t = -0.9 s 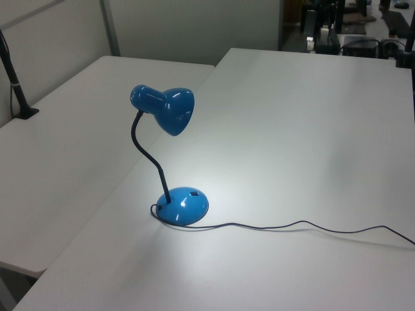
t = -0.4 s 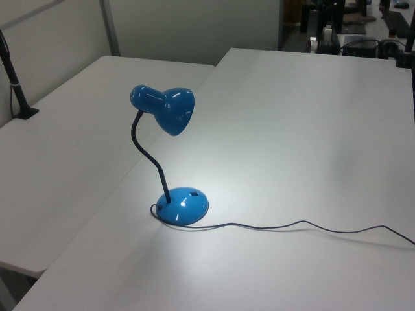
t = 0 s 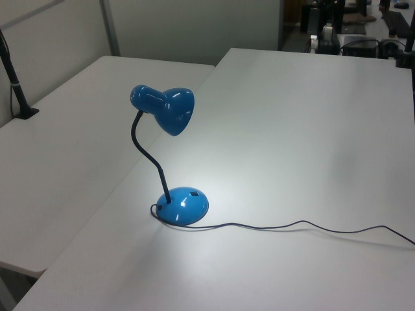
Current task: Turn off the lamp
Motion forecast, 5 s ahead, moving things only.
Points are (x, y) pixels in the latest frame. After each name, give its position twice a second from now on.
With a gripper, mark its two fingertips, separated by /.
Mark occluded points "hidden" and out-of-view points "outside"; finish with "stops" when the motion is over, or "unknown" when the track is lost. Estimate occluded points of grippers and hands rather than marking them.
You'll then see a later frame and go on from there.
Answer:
gripper: (329, 40)/(316, 48) (327, 43)/(320, 50) (319, 60)/(319, 60) (305, 87)/(305, 88) (274, 115)/(274, 115) (245, 135)/(245, 135) (221, 169)/(221, 169) (209, 184)/(209, 184) (198, 191)/(198, 191) stops

